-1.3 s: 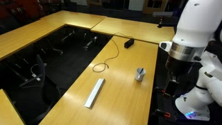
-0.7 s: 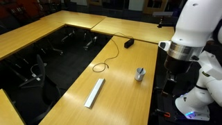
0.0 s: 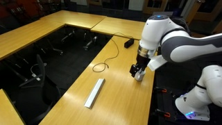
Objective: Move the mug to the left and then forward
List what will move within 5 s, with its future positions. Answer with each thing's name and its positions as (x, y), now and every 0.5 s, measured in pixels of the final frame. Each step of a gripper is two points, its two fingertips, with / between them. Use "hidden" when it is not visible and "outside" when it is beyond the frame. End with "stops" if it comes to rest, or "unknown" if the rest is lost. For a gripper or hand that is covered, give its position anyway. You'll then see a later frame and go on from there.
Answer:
white mug with pen: (140, 74) (140, 74) (140, 74) (140, 74) (140, 74) (140, 74) (140, 75) (137, 76) (134, 81) (137, 91) (141, 93)
gripper: (142, 71)/(133, 76) (139, 70)/(129, 72) (144, 69)/(135, 71) (144, 69)/(135, 70) (142, 69)/(133, 71) (139, 72)/(132, 73) (136, 74)/(134, 74) (135, 74)/(134, 75) (128, 78)/(127, 78) (134, 90)/(133, 90) (139, 91)/(138, 91)

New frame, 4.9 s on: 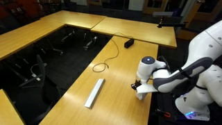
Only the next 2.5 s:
white mug with pen: (142, 93) (141, 91) (138, 90) (128, 87) (122, 86) (117, 85)
gripper: (138, 91)/(137, 91) (138, 89)/(137, 89) (135, 88)/(134, 88) (125, 85)/(124, 85) (116, 84)/(115, 84) (111, 83)/(110, 83)

